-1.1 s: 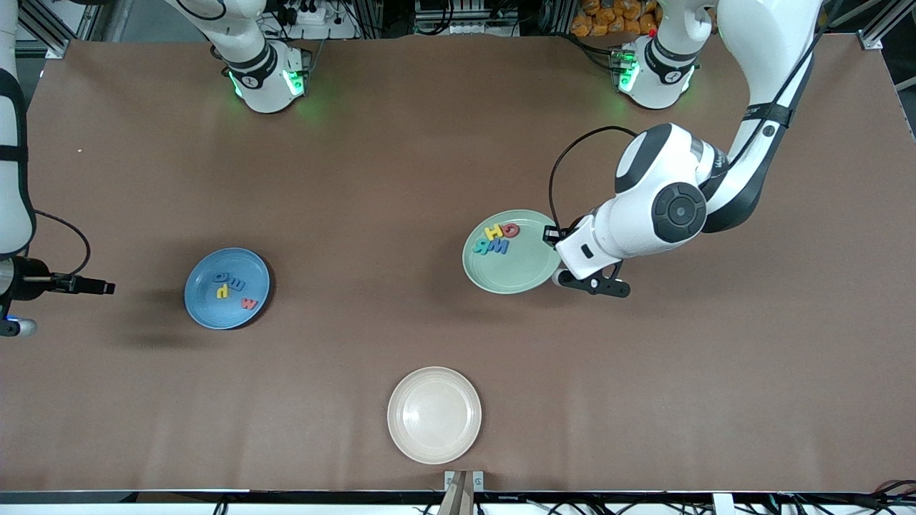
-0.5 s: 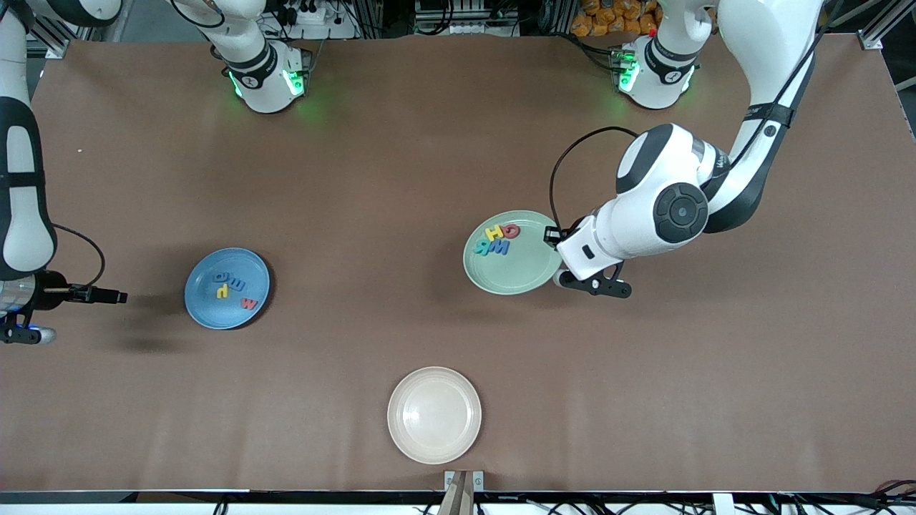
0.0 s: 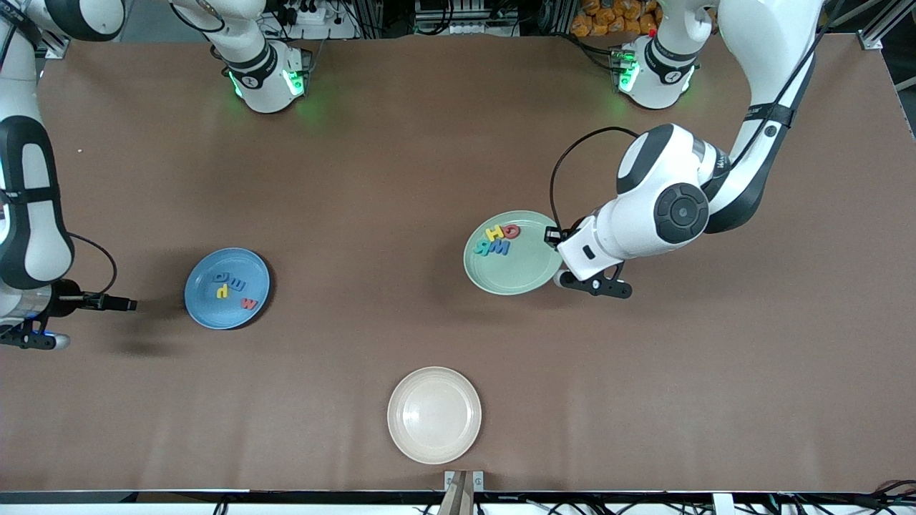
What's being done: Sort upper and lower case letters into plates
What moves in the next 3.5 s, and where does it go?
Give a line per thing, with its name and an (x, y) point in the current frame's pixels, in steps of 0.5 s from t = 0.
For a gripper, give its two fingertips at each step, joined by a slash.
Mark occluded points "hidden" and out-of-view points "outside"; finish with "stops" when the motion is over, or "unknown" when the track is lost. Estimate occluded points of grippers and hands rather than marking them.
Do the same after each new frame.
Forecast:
green plate: (512, 252) (516, 255) (523, 257) (548, 271) (562, 285) (558, 298) stops
yellow letter H: (494, 233) (497, 235) (503, 239) (526, 252) (540, 266) (541, 276) stops
red round letter: (511, 230) (514, 233) (520, 236) (542, 249) (557, 262) (560, 273) stops
blue letter M: (499, 246) (503, 249) (509, 253) (532, 265) (543, 278) (537, 289) stops
teal letter R: (482, 248) (484, 250) (492, 253) (515, 266) (532, 285) (536, 306) stops
robot's left gripper: (557, 248)/(560, 248) (560, 249)/(563, 249) (568, 252)/(571, 253) (603, 268)/(606, 269) (599, 272)/(609, 274) (595, 271)/(631, 278) (623, 268)/(666, 279) (668, 244)/(722, 253)
robot's right gripper: (100, 302)/(134, 306) (126, 315)/(158, 319) (162, 305)/(189, 309) (189, 296)/(217, 299) (188, 296)/(216, 299) (165, 301)/(195, 302) (122, 309)/(163, 305) (144, 297)/(190, 296)

